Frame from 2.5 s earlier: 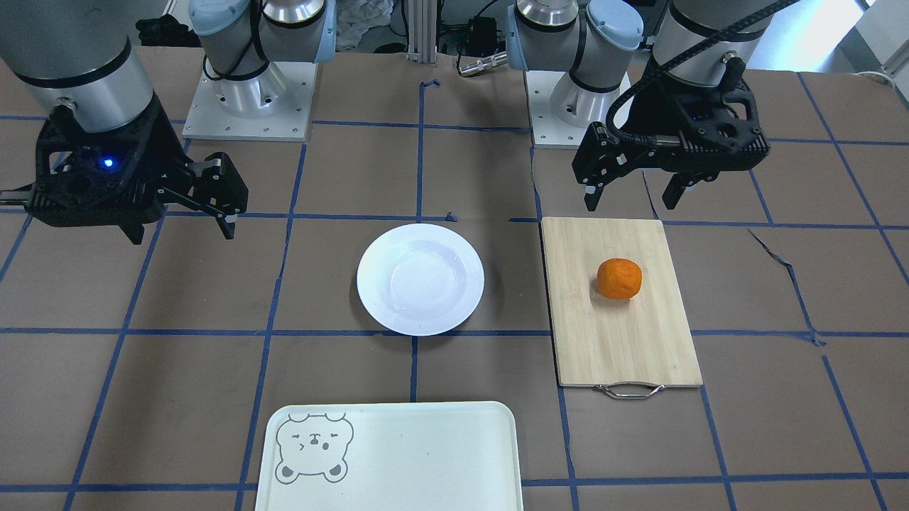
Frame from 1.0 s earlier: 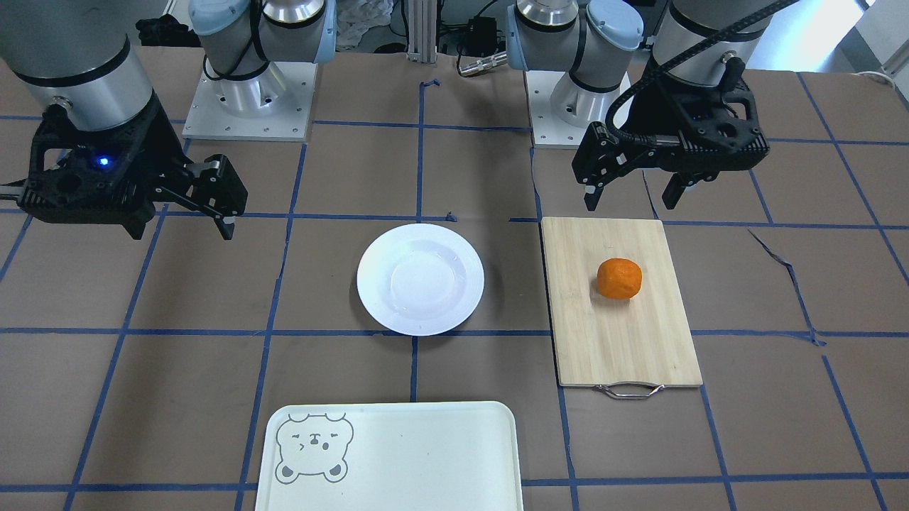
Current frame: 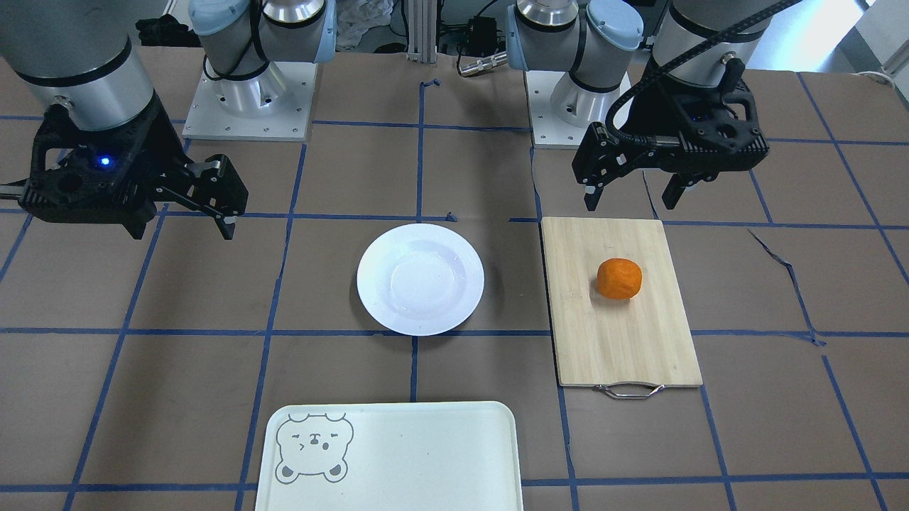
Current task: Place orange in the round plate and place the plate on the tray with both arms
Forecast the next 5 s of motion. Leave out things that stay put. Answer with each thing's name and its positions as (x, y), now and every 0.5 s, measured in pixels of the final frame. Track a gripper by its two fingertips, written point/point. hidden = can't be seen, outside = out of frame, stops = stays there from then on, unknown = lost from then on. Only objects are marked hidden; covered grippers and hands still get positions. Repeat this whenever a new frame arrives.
orange: (619, 278) (619, 278) (619, 278) (619, 278) (619, 278) (619, 282) (619, 287) (541, 276) (462, 265) (425, 269) (417, 277)
robot's left gripper: (665, 201)/(593, 204) (665, 201)/(594, 204) (668, 198)/(597, 202) (687, 211)/(627, 217) (661, 254)/(612, 256) (644, 271)/(599, 271) (637, 279)/(602, 278) (576, 280)/(538, 279) (484, 258)/(446, 255) (448, 264)/(411, 260) (481, 270)/(428, 268)
robot's right gripper: (227, 235)/(146, 235) (228, 235)/(146, 235) (227, 235)/(145, 235) (228, 235)/(146, 235) (229, 234)/(147, 234) (228, 234)/(147, 234) (229, 233)/(148, 233) (229, 233)/(147, 234) (229, 233)/(147, 233) (229, 233)/(148, 233) (240, 238)/(163, 240)

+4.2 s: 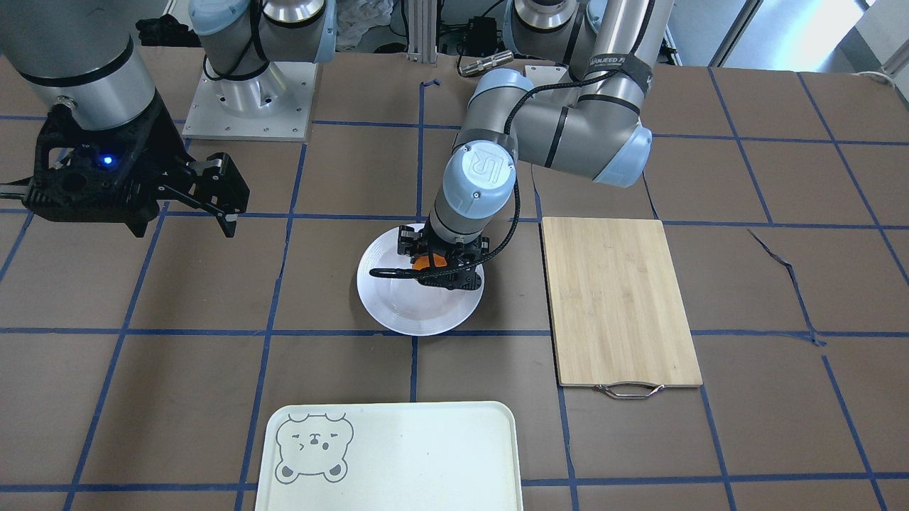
orange: (429, 265) (421, 273) (416, 278) (416, 278) (416, 278) (416, 278) (418, 278) (420, 293) (414, 329) (410, 397) (406, 474)
round white plate: (420, 280) (420, 280) (420, 280) (420, 280) (420, 280) (420, 280) (422, 280) (423, 294) (420, 328) (409, 389) (396, 458)
robot's left gripper: (456, 259)/(419, 255) (453, 265)/(408, 260) (531, 264)/(473, 264) (611, 209)/(540, 209) (633, 211)/(560, 212) (637, 208)/(565, 210) stops
robot's right gripper: (229, 233)/(147, 233) (236, 235)/(156, 236) (249, 241)/(176, 244) (315, 260)/(261, 266) (364, 265)/(324, 273) (392, 267)/(357, 274) (397, 275)/(367, 279) (390, 279)/(387, 280) (383, 315)/(380, 315) (361, 414)/(357, 414) (351, 479)/(347, 478)

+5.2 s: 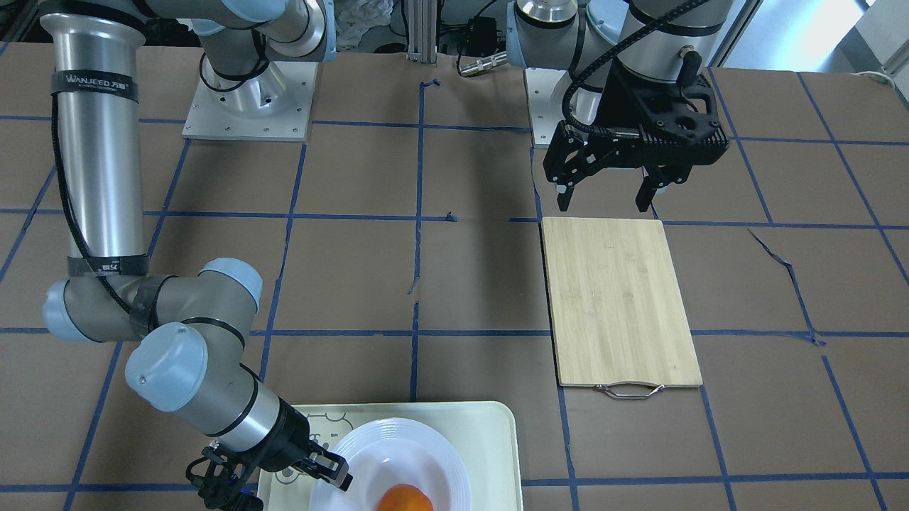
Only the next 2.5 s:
robot's right gripper: (348, 484)/(341, 481) (294, 509)/(256, 493) (217, 464)/(150, 454) (229, 303)/(145, 303) (241, 218)/(160, 220) (238, 225)/(157, 231)

